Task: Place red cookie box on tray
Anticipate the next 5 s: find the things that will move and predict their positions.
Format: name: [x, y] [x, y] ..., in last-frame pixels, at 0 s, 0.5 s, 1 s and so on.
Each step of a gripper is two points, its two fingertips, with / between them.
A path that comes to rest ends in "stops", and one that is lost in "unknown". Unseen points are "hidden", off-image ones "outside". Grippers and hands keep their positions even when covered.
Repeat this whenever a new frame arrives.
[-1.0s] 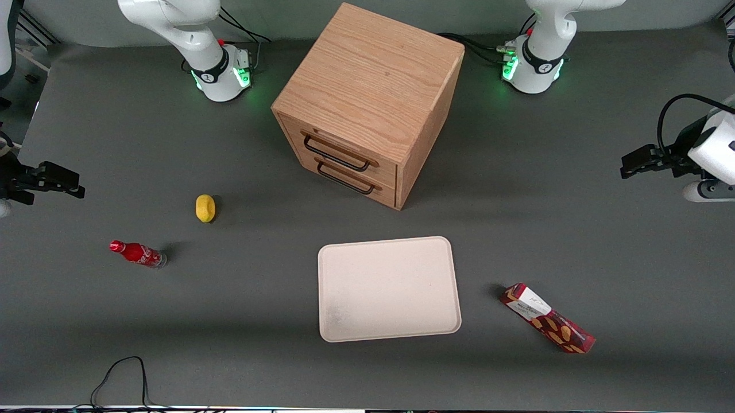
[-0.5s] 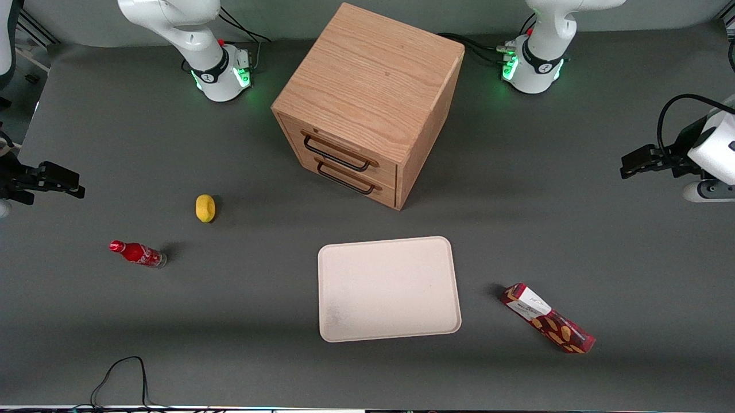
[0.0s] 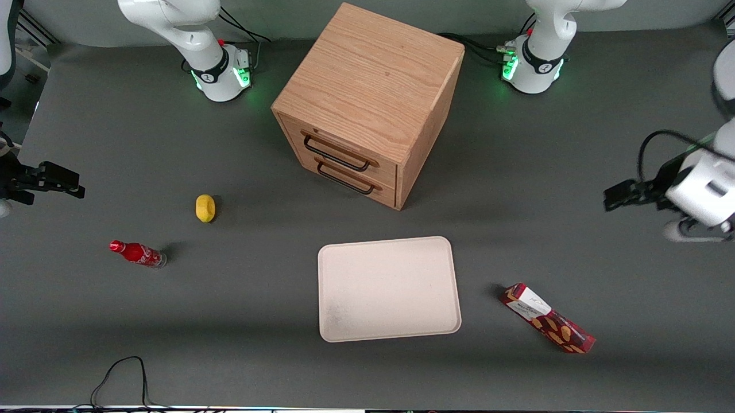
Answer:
red cookie box: [548, 318] [548, 318] [548, 318] [548, 318] [548, 318] [548, 318] [548, 319] [549, 320] [554, 319] [587, 299] [600, 272]
gripper: [608, 206]/[655, 205] [563, 271]/[608, 270] [565, 298]/[604, 284] [582, 311]/[601, 275] [565, 326]/[578, 291] [551, 334]/[561, 301] [547, 333]/[556, 301] [550, 324]/[552, 313] [555, 320]/[555, 319] [590, 301]/[590, 300] [629, 270]/[629, 269]

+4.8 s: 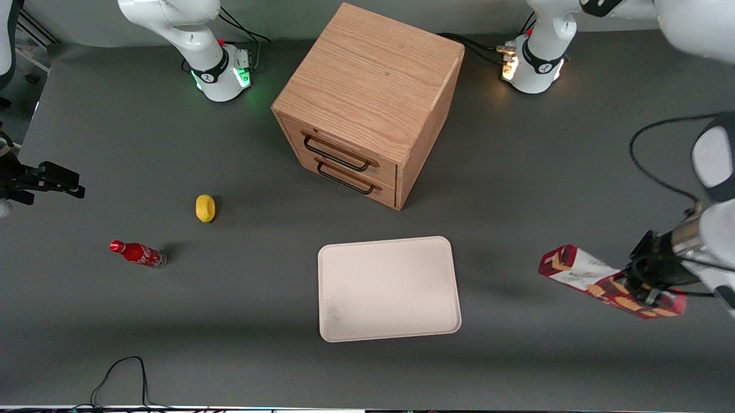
red cookie box: [612, 282] [586, 261] [536, 265] [486, 269] [451, 274] [447, 279] [443, 285] stops
gripper: [619, 280]/[620, 279] [592, 260]/[592, 259] [487, 238]/[488, 238] [452, 243]/[453, 244] [453, 280]/[454, 280] [446, 283]/[447, 283] [443, 285]/[444, 285] [432, 285]/[458, 283] [444, 245]/[486, 241] [482, 199]/[530, 193] [565, 205]/[613, 202]

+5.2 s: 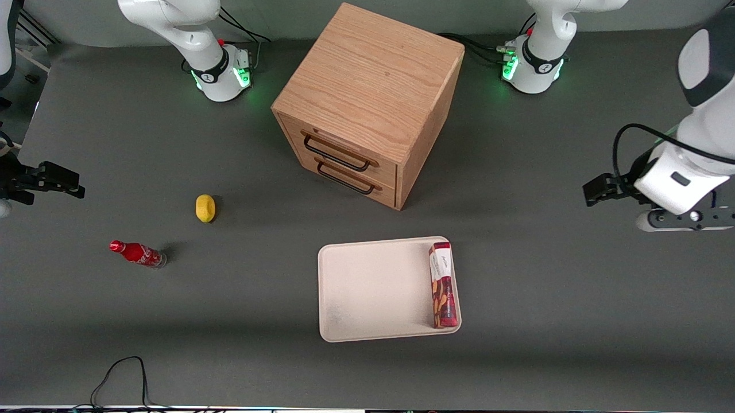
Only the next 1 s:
gripper: [588, 202]/[636, 200] [620, 192]/[668, 190] [627, 188]/[676, 185]

